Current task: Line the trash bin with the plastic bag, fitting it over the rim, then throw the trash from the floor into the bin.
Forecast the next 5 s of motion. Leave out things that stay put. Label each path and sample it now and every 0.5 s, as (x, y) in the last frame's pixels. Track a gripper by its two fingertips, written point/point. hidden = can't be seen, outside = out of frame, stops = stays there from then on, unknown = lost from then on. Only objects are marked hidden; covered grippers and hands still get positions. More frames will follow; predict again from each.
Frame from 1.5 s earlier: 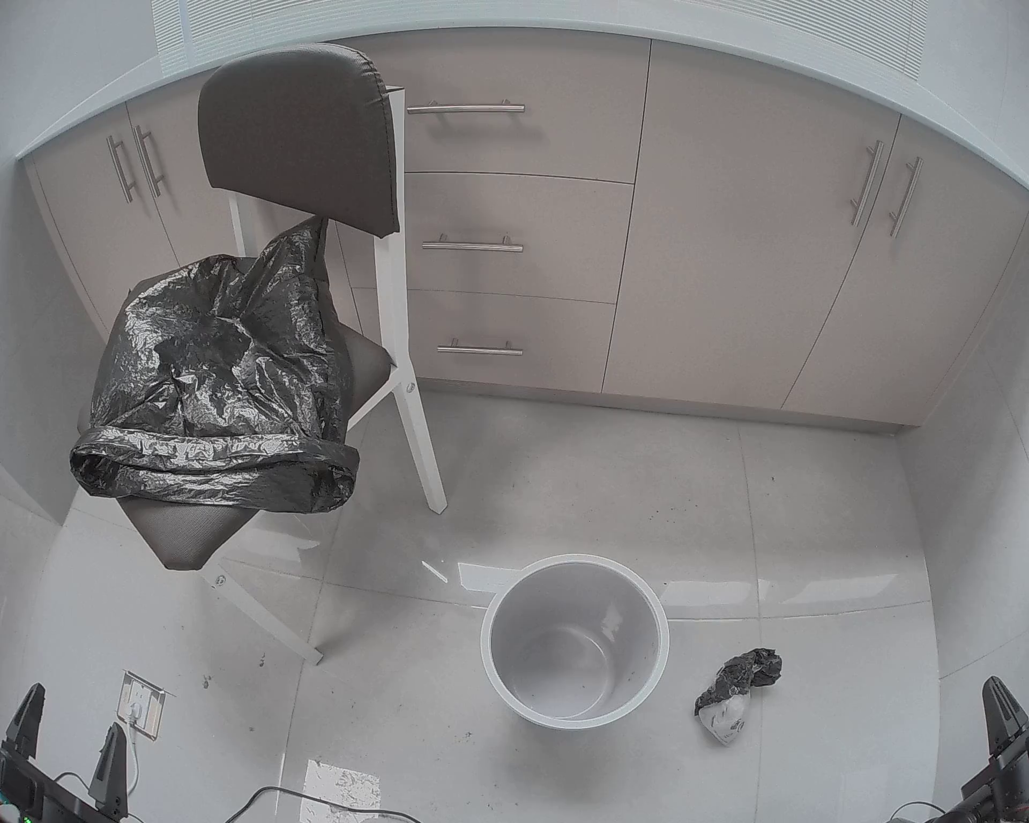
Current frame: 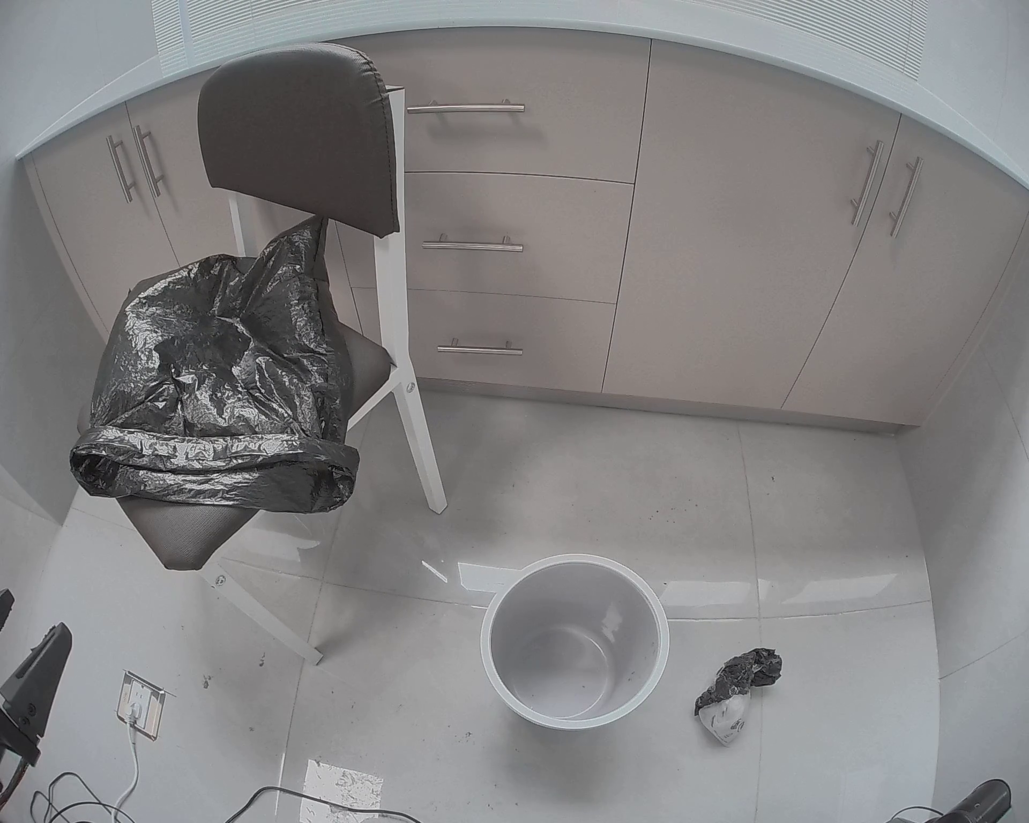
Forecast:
black plastic bag: (223, 383) (223, 383) (223, 383) (223, 383) (223, 383) (223, 383) (223, 383) (223, 383) (227, 377) (233, 372) (268, 395)
robot's left gripper: (12, 596)/(64, 627) (73, 532)/(152, 596) (240, 430)/(298, 486) (336, 505)/(339, 508) (300, 449)/(346, 509) (276, 436)/(334, 518) (277, 406)/(329, 479) (277, 401)/(326, 466) (304, 424)/(307, 426) (291, 364)/(294, 363) (334, 377)/(336, 373)
robot's right gripper: outside outside (940, 401)/(942, 402) (897, 444)/(899, 445) (883, 463)/(885, 464) (880, 467)/(882, 468) (878, 476)/(880, 477) (869, 483)/(871, 484) (868, 484)/(870, 485) (868, 484)/(870, 485) (777, 470)/(783, 470)

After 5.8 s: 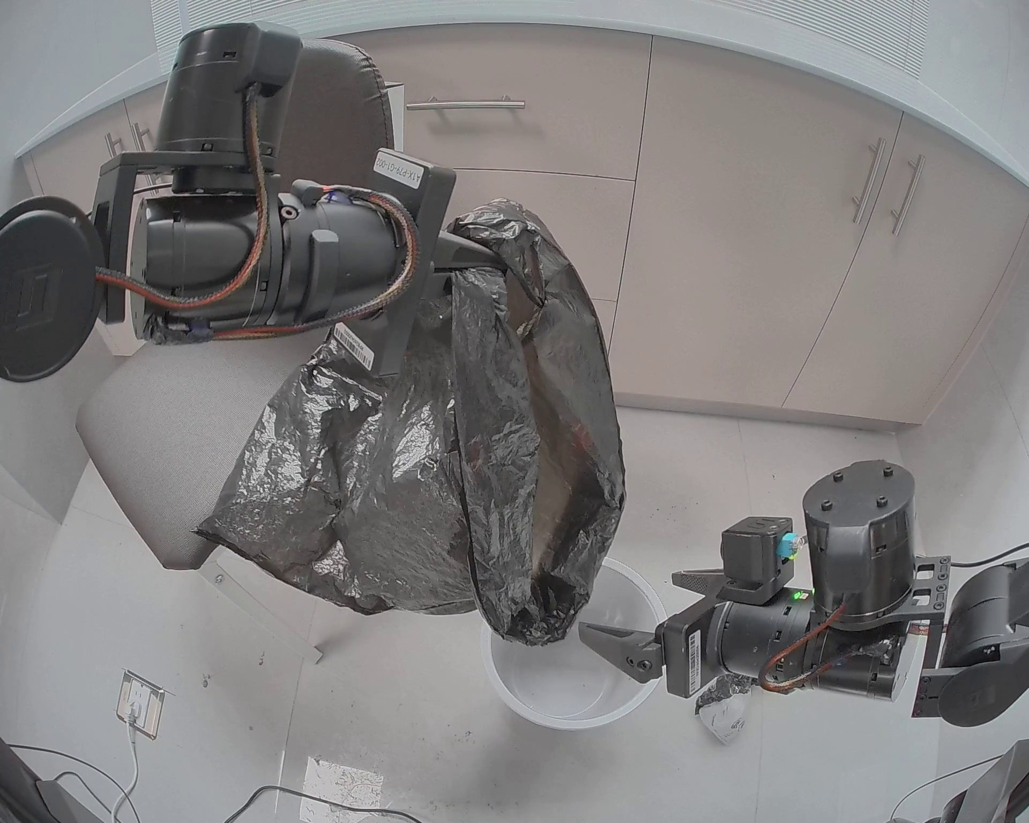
black plastic bag: (445, 442) (463, 453) (452, 447) (457, 442) (556, 495) (655, 548) (690, 591) (638, 602) (578, 590) (543, 571) (523, 558)
robot's left gripper: (500, 267)/(502, 260) (513, 261)/(515, 254) (505, 254)/(507, 246) (507, 264)/(509, 256) (545, 388)/(548, 381) (619, 472)/(624, 466) (619, 503)/(623, 497) (575, 545)/(579, 541) (513, 528)/(517, 525) (486, 503)/(490, 501) (451, 489)/(454, 487)
robot's right gripper: (584, 623)/(674, 575) (535, 552)/(626, 521) (515, 561)/(602, 535) (555, 555)/(572, 549) (669, 530)/(673, 529) (751, 613)/(754, 612) (756, 651)/(759, 650) (701, 645)/(704, 643) (613, 628)/(616, 627) (582, 600)/(585, 599) (544, 585)/(548, 584)

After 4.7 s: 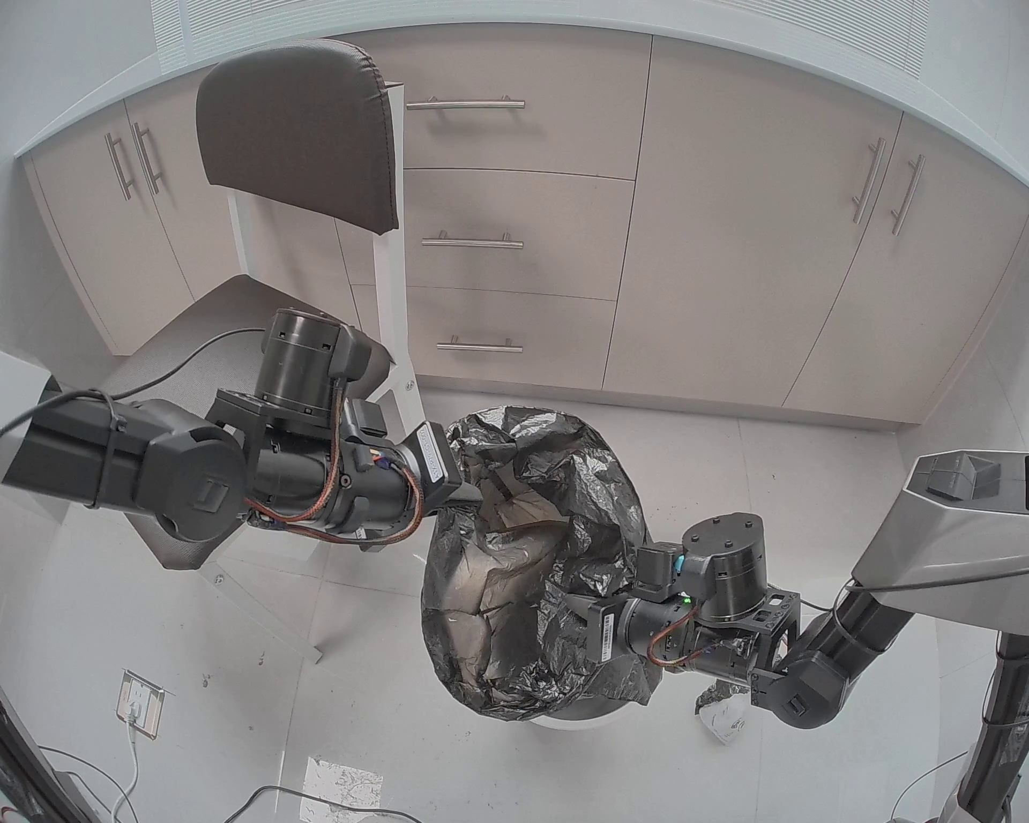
black plastic bag: (535, 564) (514, 555) (529, 577) (540, 600) (553, 619) (576, 649) stops
robot's left gripper: (475, 499)/(479, 496) (448, 482)/(452, 479) (459, 514)/(463, 512) (474, 545)/(477, 543) (479, 565)/(483, 563) (504, 604)/(508, 602) (498, 622)/(502, 620) (486, 620)/(490, 619) stops
robot's right gripper: (568, 596)/(572, 595) (545, 583)/(549, 582) (571, 602)/(575, 601) (596, 624)/(599, 623) (618, 647)/(621, 646) (653, 698)/(656, 697) (662, 697)/(664, 696) (675, 682)/(677, 682) (680, 676)/(683, 675) (653, 683)/(718, 663) (649, 616)/(718, 594)

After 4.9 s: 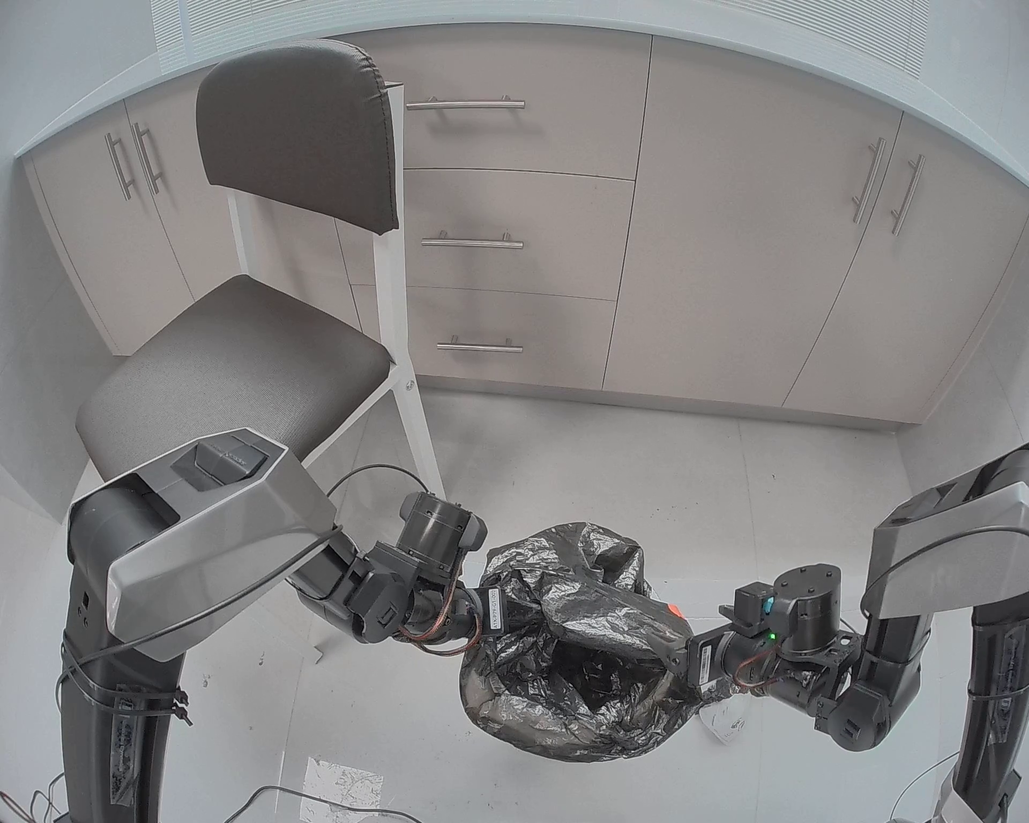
robot's right gripper: (653, 632)/(721, 608) (618, 512)/(689, 500) (576, 451)/(646, 445) (556, 491)/(624, 484) (548, 525)/(615, 516) (547, 534)/(613, 525) (549, 545)/(616, 536) (561, 550)/(611, 543) (578, 549)/(582, 549) (575, 574)/(579, 573) (575, 580)/(578, 579)

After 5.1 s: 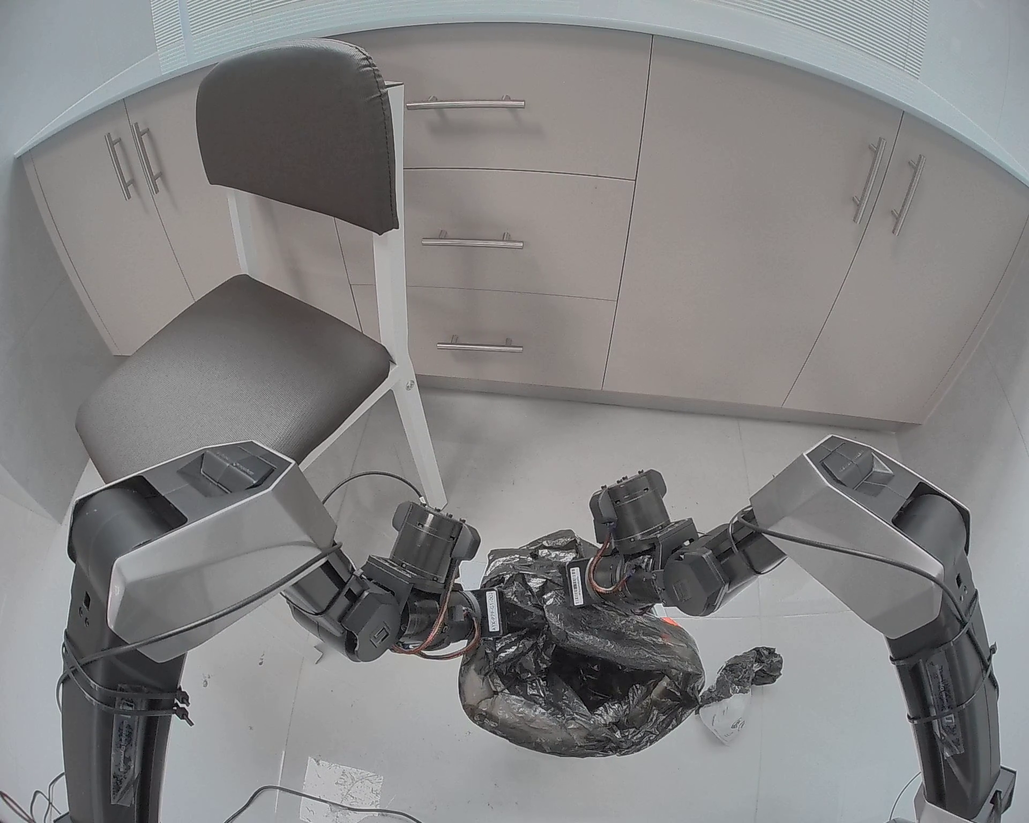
robot's right gripper: (575, 575)/(579, 574) (553, 531)/(612, 525) (567, 551)/(637, 545) (566, 572)/(634, 566) (595, 565)/(598, 564) (589, 592)/(592, 592) (583, 596)/(585, 596) (593, 597)/(596, 597) (591, 602)/(600, 602) (550, 572)/(621, 575) (553, 505)/(625, 510)

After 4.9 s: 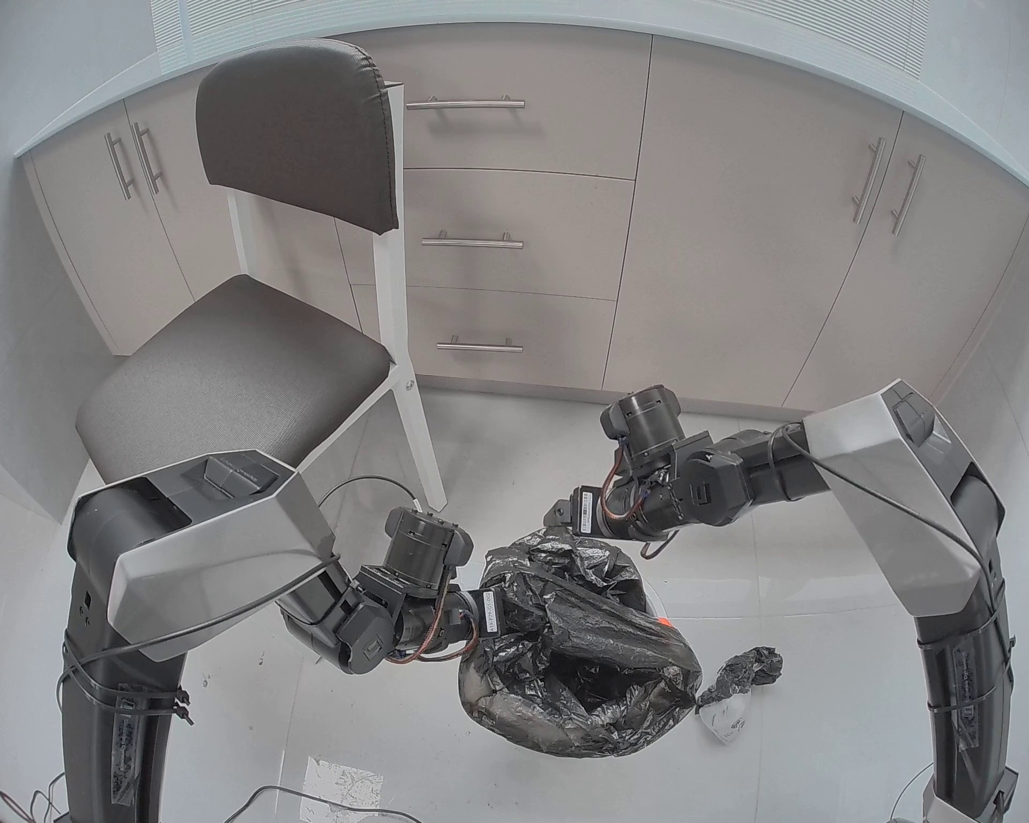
robot's left gripper: (489, 613)/(492, 612) (489, 612)/(493, 612) (489, 612)/(493, 612) (489, 612)/(493, 611) (489, 611)/(492, 611) (489, 612)/(492, 611) (487, 610)/(491, 610) (487, 610)/(491, 610) (490, 601)/(493, 600) (495, 589)/(498, 589) (495, 583)/(499, 582)
robot's right gripper: (549, 519)/(621, 525) (567, 544)/(635, 541) (568, 538)/(637, 535) (561, 581)/(631, 574) (567, 589)/(636, 582) (581, 571)/(652, 565) (599, 625)/(673, 607) (600, 647)/(670, 621) (595, 626)/(665, 602) (598, 596)/(669, 576) (609, 565)/(681, 546)

